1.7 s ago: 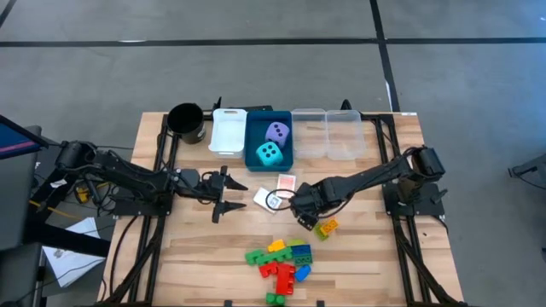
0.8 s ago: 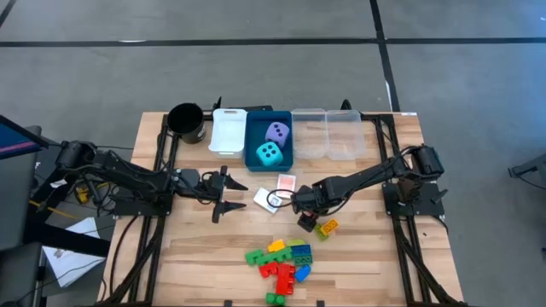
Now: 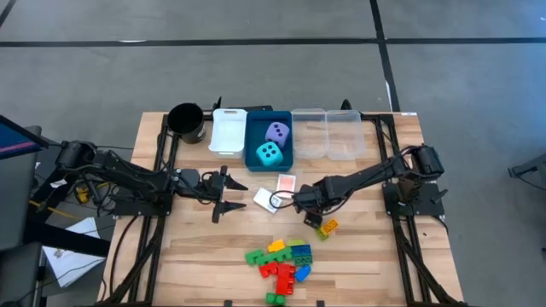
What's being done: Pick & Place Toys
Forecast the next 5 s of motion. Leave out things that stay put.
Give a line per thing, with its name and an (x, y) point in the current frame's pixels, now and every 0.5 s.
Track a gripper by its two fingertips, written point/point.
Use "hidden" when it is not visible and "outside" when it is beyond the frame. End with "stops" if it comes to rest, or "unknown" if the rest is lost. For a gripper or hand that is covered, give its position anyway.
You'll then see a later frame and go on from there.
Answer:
robot's right gripper: (313, 214)/(321, 197) (305, 213)/(317, 197) (304, 210)/(319, 199) (307, 208)/(324, 199) (307, 207)/(324, 200) (310, 207)/(323, 202) (313, 209)/(321, 206) (318, 208)/(326, 203) (314, 172)/(322, 168) (327, 134)/(336, 132) (337, 118)/(346, 115)

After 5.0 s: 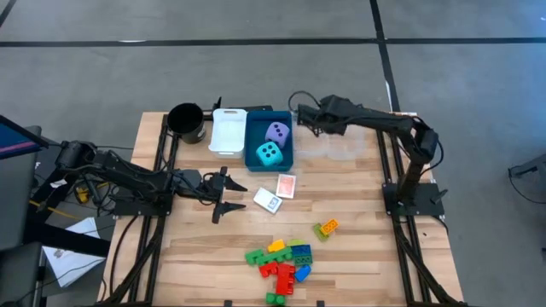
robot's left gripper: (248, 191)/(246, 206) (248, 191)/(246, 206) (248, 191)/(246, 206) (248, 191)/(246, 206) (248, 190)/(247, 205) (248, 180)/(247, 197) (248, 170)/(248, 187) (247, 186)/(246, 201) (245, 188)/(245, 202) stops
robot's right gripper: (337, 118)/(346, 115) (340, 120)/(353, 117) (330, 133)/(343, 126) (309, 199)/(323, 192) (331, 222)/(348, 224) (322, 214)/(338, 221) (312, 217)/(326, 225) (317, 216)/(331, 225) (322, 225)/(336, 233) (319, 229)/(333, 236) (324, 226)/(337, 233)

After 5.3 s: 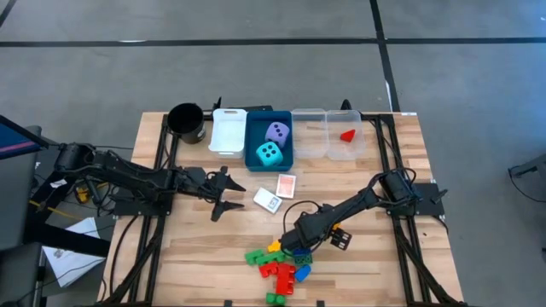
orange brick: (333, 227) hidden hidden (318, 168) (328, 125) hidden (336, 145) stops
robot's right gripper: (323, 227)/(336, 234) (325, 228)/(332, 231) (333, 218)/(340, 221) (314, 172)/(321, 173) (326, 132)/(333, 132) (340, 137)/(347, 136) (336, 135)/(354, 130) (317, 160)/(337, 151) (299, 227)/(313, 208) (329, 257)/(339, 237) (328, 253)/(337, 234)

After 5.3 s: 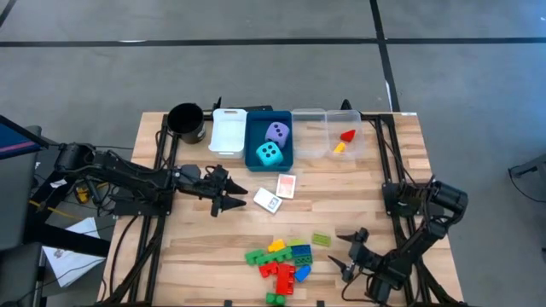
lime green brick: (322, 240) (322, 240) (322, 240) (322, 238) (321, 244) (318, 231) (321, 191) (333, 154) hidden hidden (353, 151)
blue rounded block: (303, 273) (303, 273) (303, 273) (303, 273) (303, 277) (304, 285) stops
robot's left gripper: (248, 193)/(247, 203) (247, 198)/(245, 208) (247, 200)/(245, 210) (247, 200)/(245, 210) (247, 200)/(245, 210) (246, 201)/(244, 212) (248, 184)/(247, 200) (243, 154)/(248, 167) (242, 149)/(247, 162) (239, 144)/(246, 157) (249, 182)/(246, 195)
robot's right gripper: (328, 255)/(336, 236) (327, 247)/(335, 229) (324, 247)/(331, 229) (318, 242)/(325, 226) (315, 240)/(318, 234) (309, 241)/(311, 234) (316, 182)/(322, 177) (330, 150)/(337, 149) (342, 130)/(353, 132) (320, 132)/(340, 128) (293, 177)/(307, 161)

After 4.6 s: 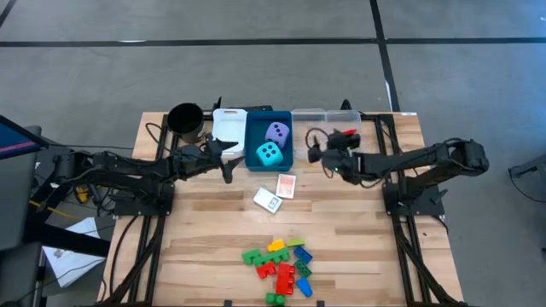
green arch block: (251, 257) (251, 257) (251, 257) (251, 257) (251, 257) (251, 257) (251, 257) (251, 257) (251, 256) (251, 256) (247, 244)
robot's left gripper: (239, 144)/(246, 156) (247, 199)/(240, 212) (235, 226)/(231, 243) (242, 246)/(240, 264) (241, 243)/(242, 259) (240, 246)/(240, 265) (239, 244)/(241, 266) (246, 247)/(250, 269) (246, 247)/(250, 267) (247, 255)/(248, 264) (244, 240)/(246, 250)
robot's right gripper: (313, 137)/(332, 130) (289, 189)/(302, 171) (256, 217)/(268, 196) (268, 217)/(284, 198) (275, 220)/(292, 202) stops

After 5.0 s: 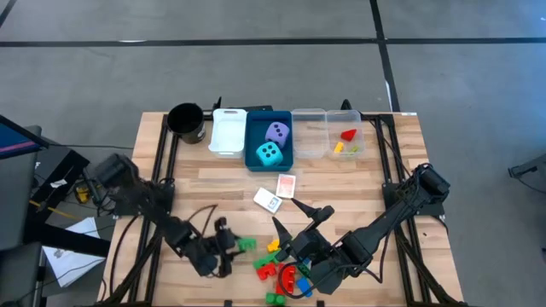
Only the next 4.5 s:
green arch block: (247, 244) (228, 171) (214, 138) (220, 142) (227, 146) (232, 146) stops
robot's left gripper: (244, 240)/(246, 250) (226, 167)/(232, 175) (211, 138)/(218, 144) (214, 138)/(220, 143) (213, 134)/(222, 140) (235, 170)/(238, 178) (233, 222)/(232, 236) (242, 248)/(241, 264) (249, 255)/(249, 271) (254, 255)/(255, 270)

